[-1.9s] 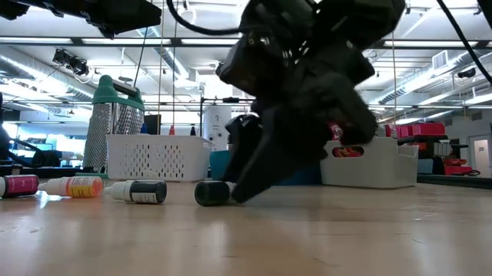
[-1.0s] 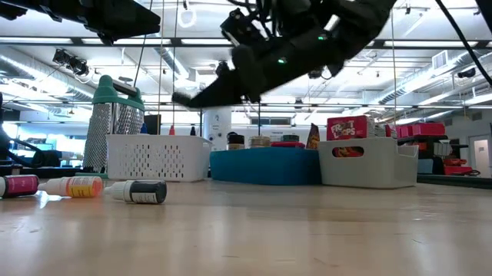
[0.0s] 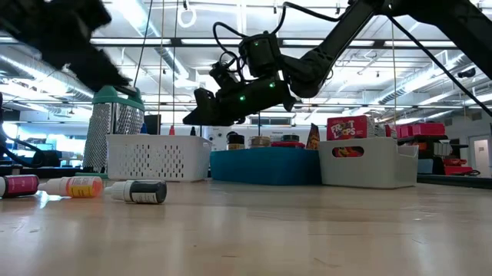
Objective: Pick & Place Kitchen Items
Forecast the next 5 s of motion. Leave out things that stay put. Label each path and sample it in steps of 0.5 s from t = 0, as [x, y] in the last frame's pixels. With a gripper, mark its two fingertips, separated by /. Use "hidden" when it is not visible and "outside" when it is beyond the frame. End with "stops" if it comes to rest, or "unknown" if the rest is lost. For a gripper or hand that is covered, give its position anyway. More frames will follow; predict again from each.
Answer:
magenta dropper bottle: [13, 186] [13, 186] [13, 186] [19, 184] [59, 158] [124, 127] [142, 128] hidden hidden hidden hidden
robot's left gripper: [128, 82]/[118, 70] [83, 115]/[64, 97] [38, 184]/[23, 182] [31, 199]/[19, 201] [80, 163]/[81, 165] [134, 110]/[138, 111] [146, 128]/[150, 129] [147, 129]/[151, 131] [147, 127]/[156, 130] [165, 110]/[171, 105] [142, 100]/[128, 88]

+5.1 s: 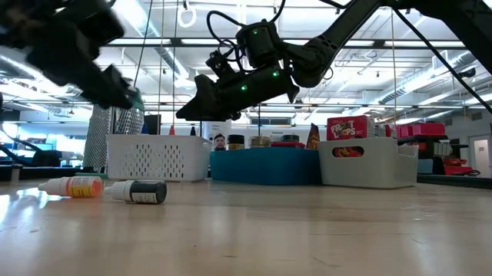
orange dropper bottle: [72, 187] [72, 187] [72, 187] [87, 184] [134, 131] [151, 119] [154, 126] hidden hidden hidden hidden
robot's left gripper: [130, 106]/[114, 93] [91, 151]/[66, 145] [87, 195]/[62, 196] [99, 189]/[91, 190] [143, 134]/[143, 135] [157, 108]/[158, 109] [155, 128]/[158, 129] [155, 128]/[160, 130] [163, 106]/[168, 104] [156, 86]/[160, 83] [156, 86]/[159, 84]
robot's right gripper: [176, 115]/[185, 117] [176, 115]/[185, 117] [177, 116]/[185, 118] [177, 116]/[185, 118] [177, 116]/[185, 118] [177, 117]/[185, 119] [177, 117]/[185, 119] [177, 116]/[185, 119] [169, 112]/[177, 116] [142, 101]/[151, 108] [132, 102]/[147, 113]

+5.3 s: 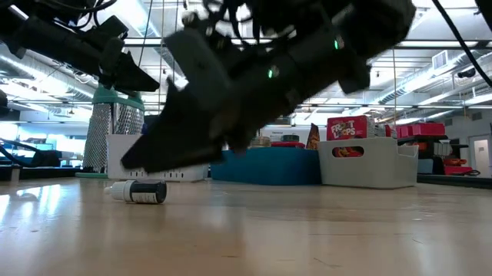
black dropper bottle with white cap: [138, 192] [143, 180] [149, 169] [181, 128] hidden hidden hidden hidden hidden hidden hidden
robot's left gripper: [155, 89]/[158, 86] [156, 87]/[158, 87] [156, 89]/[159, 85] [158, 87]/[159, 82] [153, 104]/[153, 99] [148, 61]/[147, 53] [125, 45]/[120, 36] [137, 50]/[133, 42] [138, 64]/[134, 55] stops
robot's right gripper: [131, 162]/[149, 166] [123, 233]/[141, 225] [141, 176]/[148, 175] [174, 125]/[178, 126] [169, 119]/[178, 121] [196, 66]/[204, 69] [279, 50]/[280, 55] [354, 45]/[347, 51] [383, 46]/[373, 52] [386, 59]/[375, 65] [385, 61]/[375, 67]

